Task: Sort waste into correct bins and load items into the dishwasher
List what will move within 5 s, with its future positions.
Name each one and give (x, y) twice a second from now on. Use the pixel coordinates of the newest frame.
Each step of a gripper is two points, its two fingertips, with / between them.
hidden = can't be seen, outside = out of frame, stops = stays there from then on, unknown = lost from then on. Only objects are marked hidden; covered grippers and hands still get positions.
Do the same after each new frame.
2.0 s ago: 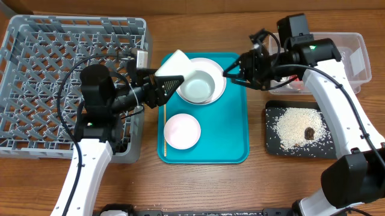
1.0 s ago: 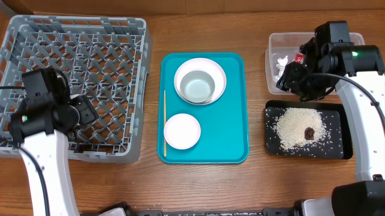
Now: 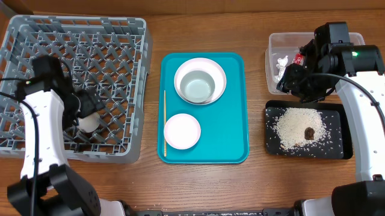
pink bowl: (182, 131) (182, 131) (182, 131) (173, 117) (159, 95) (144, 73) (127, 61) (109, 55) (104, 52) (99, 50) (95, 50)
robot's left gripper: (73, 123)/(101, 107) (128, 85)/(160, 83) (184, 111)/(209, 118) (198, 133)/(201, 134) (200, 125)/(200, 125) (165, 74)/(165, 74) (129, 61)/(129, 61) (111, 55)/(111, 55) (100, 52)/(100, 52) (97, 51)/(97, 51) (102, 52)/(102, 52)
robot's right gripper: (278, 88)/(293, 93) (275, 87)/(304, 98) (298, 88)/(326, 104) (298, 88)/(326, 104) (298, 88)/(326, 104) (298, 88)/(326, 104) (298, 89)/(326, 104) (298, 90)/(326, 106) stops

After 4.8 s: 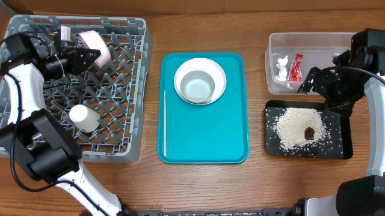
pink bowl: (96, 48) (93, 52) (89, 63) (88, 70) (88, 70) (88, 70) (88, 70) (88, 70) (88, 70) (88, 70) hidden
pale grey bowl: (197, 86) (197, 86) (197, 86) (197, 86) (197, 86) (197, 86) (197, 86) (197, 86) (197, 87) (194, 84) (168, 59)
robot's left gripper: (100, 52)/(101, 52) (100, 55)/(101, 55) (94, 75)/(98, 71) (85, 79)/(93, 73) (138, 65)/(158, 71) (198, 73)/(220, 88) (205, 91)/(214, 98) (204, 92)/(214, 99) (204, 98)/(209, 102) (205, 96)/(205, 96) (181, 53)/(182, 53)

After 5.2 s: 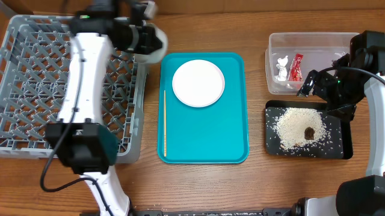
pale grey bowl: (151, 44) (142, 41) (134, 51) (116, 59) (113, 59) (120, 51) (133, 46) (123, 56) (119, 64) hidden hidden
robot's left gripper: (159, 44)/(159, 44) (143, 40)/(143, 40) (130, 46)/(130, 46) (113, 63)/(114, 59) (112, 58)/(112, 58) (122, 49)/(122, 49) (133, 49)/(133, 49) (123, 68)/(125, 67) (103, 83)/(112, 75) (108, 80)/(136, 73) (125, 100)/(159, 93)

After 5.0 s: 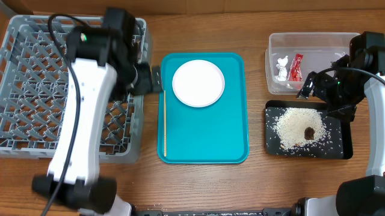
wooden chopstick: (165, 123) (165, 123) (165, 123) (169, 123) (176, 123) (173, 114) (149, 97) (126, 94) (127, 97) hidden hidden
robot's left gripper: (125, 100)/(159, 93) (150, 117)/(181, 113) (158, 130)/(184, 129) (168, 135)/(188, 136) (177, 137)/(177, 137) (174, 137)/(174, 137) (150, 107)/(150, 107) (125, 104)/(125, 104) (119, 107)/(134, 107) (153, 79)/(172, 83) (207, 84)/(224, 97)

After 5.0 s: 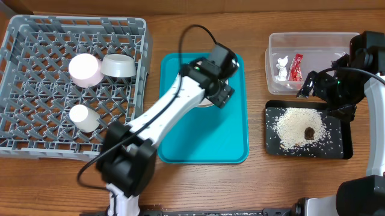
pinkish white plate: (202, 83) (192, 92) (191, 93) (177, 87) (153, 79) (137, 84) (129, 101) stops
robot's left gripper: (207, 84)/(224, 97) (205, 109)/(211, 113) (210, 113)/(210, 113) (183, 68)/(183, 68) (153, 68)/(153, 68) (151, 81)/(151, 81) (128, 88)/(148, 83) (97, 89)/(128, 79) (97, 115)/(130, 107) (99, 134)/(133, 128) (94, 138)/(129, 132)
robot's right gripper: (297, 97)/(327, 113) (297, 97)/(327, 113) (297, 97)/(327, 113) (297, 98)/(327, 113) (297, 98)/(327, 114) (297, 98)/(327, 114) (297, 98)/(327, 114) (277, 77)/(307, 85) (261, 82)/(291, 85) (266, 92)/(295, 94) (276, 105)/(307, 106)

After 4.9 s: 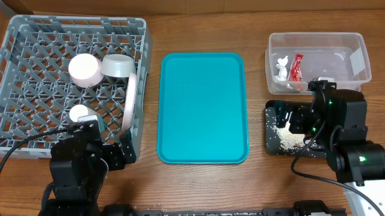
robot's left gripper: (93, 137)/(129, 132) (94, 138)/(129, 133) (94, 139)/(129, 133) (94, 139)/(130, 133) (94, 139)/(130, 133) (94, 139)/(130, 133) (94, 139)/(130, 133) (104, 133)/(136, 129) (107, 123)/(138, 122) (111, 126)/(143, 127) (111, 126)/(143, 127)
robot's right gripper: (276, 104)/(308, 105) (273, 105)/(304, 107) (280, 98)/(313, 98) (287, 116)/(321, 112) (280, 122)/(314, 119) stops

